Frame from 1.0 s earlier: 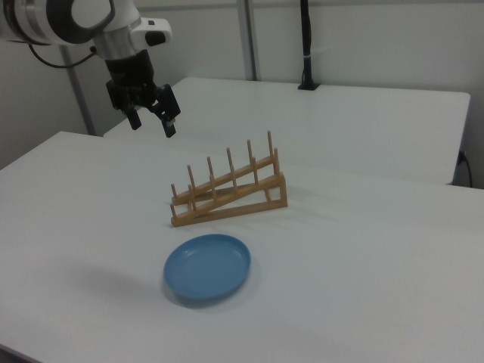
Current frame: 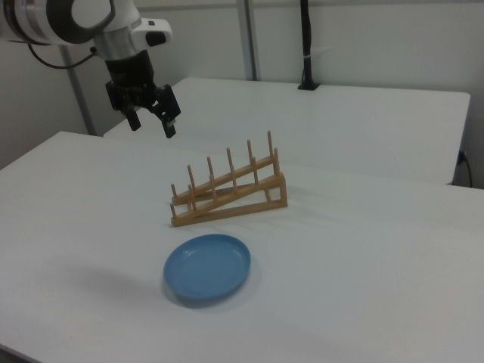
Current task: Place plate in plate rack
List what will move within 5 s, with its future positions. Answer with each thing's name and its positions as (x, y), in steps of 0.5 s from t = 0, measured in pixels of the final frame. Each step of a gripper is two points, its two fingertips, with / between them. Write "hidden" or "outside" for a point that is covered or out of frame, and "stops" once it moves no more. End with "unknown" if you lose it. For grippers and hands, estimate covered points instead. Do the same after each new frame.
blue plate: (207, 267) (207, 267) (207, 267) (207, 267) (207, 267) (208, 265) (212, 258) (216, 244) (220, 207) (207, 178) (188, 151)
gripper: (171, 136)/(139, 129) (186, 164)/(146, 162) (249, 225)/(210, 219) (264, 265)/(228, 258) (264, 275)/(235, 265) (253, 276)/(244, 272) (250, 276)/(246, 273) (252, 262)/(249, 261) (255, 218)/(254, 217) (224, 132)/(223, 132) (184, 100)/(183, 101)

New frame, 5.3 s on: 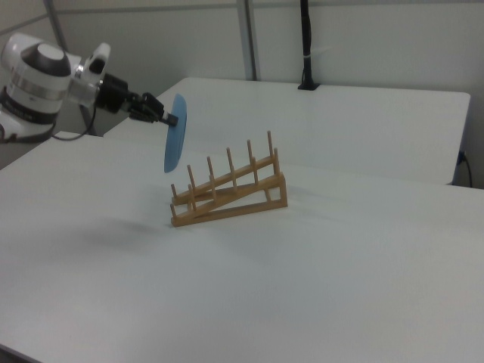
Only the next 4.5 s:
blue plate: (175, 133) (171, 147) (175, 161) (181, 173) (183, 176) stops
gripper: (176, 123)/(175, 123) (168, 134)/(168, 134) (175, 143)/(174, 144) (179, 156)/(178, 157) (184, 145)/(180, 152) (161, 124)/(151, 126) (128, 143)/(119, 136) (124, 142)/(109, 128) (168, 139)/(134, 131) (174, 143)/(140, 135)

